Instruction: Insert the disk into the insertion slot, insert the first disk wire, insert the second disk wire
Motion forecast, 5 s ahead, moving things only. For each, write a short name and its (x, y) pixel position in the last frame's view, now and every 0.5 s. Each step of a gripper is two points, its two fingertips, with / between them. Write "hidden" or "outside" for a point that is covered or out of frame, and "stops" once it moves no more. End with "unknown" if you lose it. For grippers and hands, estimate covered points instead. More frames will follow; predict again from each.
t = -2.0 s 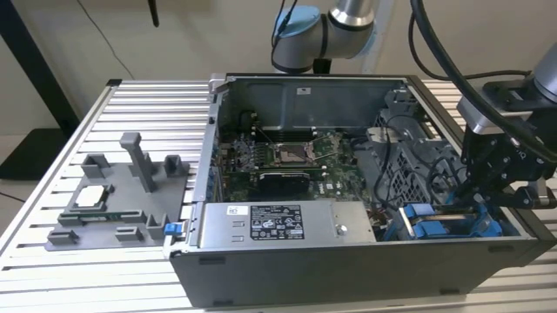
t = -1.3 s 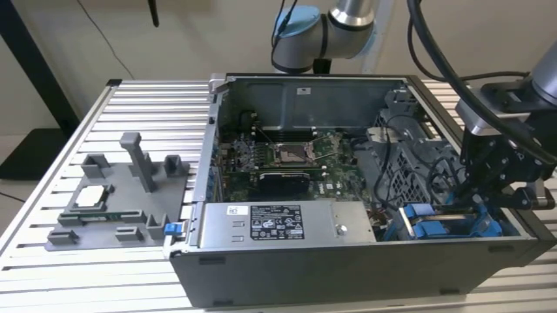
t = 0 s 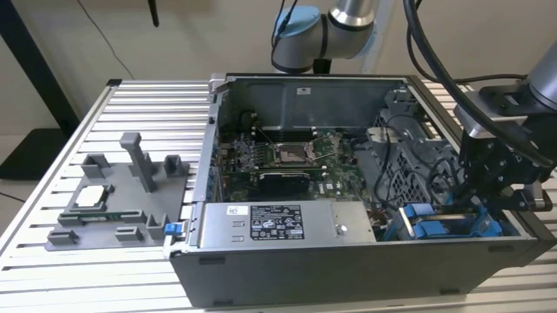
gripper: (459, 200)/(459, 200) (458, 202)/(458, 202) (449, 174)/(478, 225) (452, 170)/(482, 221) (458, 162)/(490, 214) (461, 156)/(494, 209) (463, 153)/(497, 206) (468, 153)/(502, 205) (474, 150)/(508, 201) (477, 147)/(512, 197) (477, 144)/(511, 193)

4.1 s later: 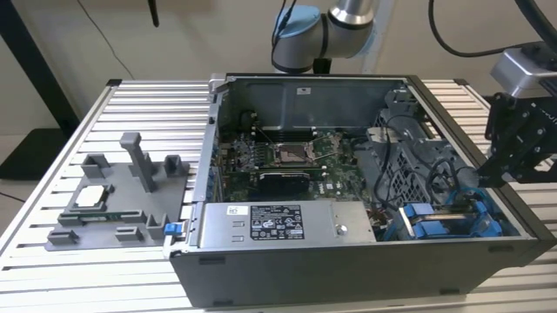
gripper: (474, 149)/(509, 200) (478, 146)/(513, 196) (476, 145)/(510, 193) (474, 146)/(509, 195) (474, 148)/(508, 196) (474, 149)/(508, 197) (474, 149)/(508, 198) (474, 150)/(508, 198) (474, 151)/(508, 199) (478, 163)/(497, 191) (483, 180)/(483, 180)

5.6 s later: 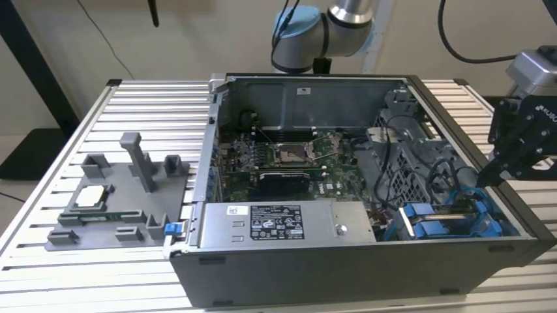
gripper: (483, 180)/(483, 180) (483, 180)/(483, 180) (484, 179)/(484, 179) (484, 175)/(484, 175) (479, 172)/(479, 172) (475, 169)/(475, 169) (470, 168)/(470, 168) (465, 167)/(465, 167) (460, 167)/(460, 167) (456, 167)/(456, 167) (454, 169)/(454, 169)

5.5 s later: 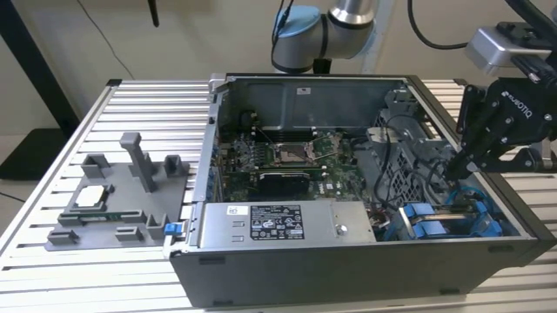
gripper: (454, 174)/(454, 174) (454, 179)/(454, 179) (454, 182)/(454, 182) (456, 183)/(456, 183) (457, 185)/(457, 185) (456, 187)/(456, 187) (456, 188)/(456, 188) stops

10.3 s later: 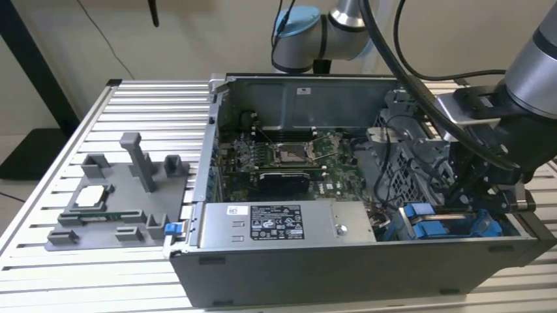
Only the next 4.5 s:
gripper: (452, 199)/(452, 199) (451, 200)/(451, 200) (451, 200)/(451, 200) (451, 200)/(451, 200) (451, 200)/(451, 200) (451, 200)/(451, 200) (451, 200)/(451, 200) (451, 200)/(451, 200) (442, 172)/(468, 224) (445, 166)/(473, 219)

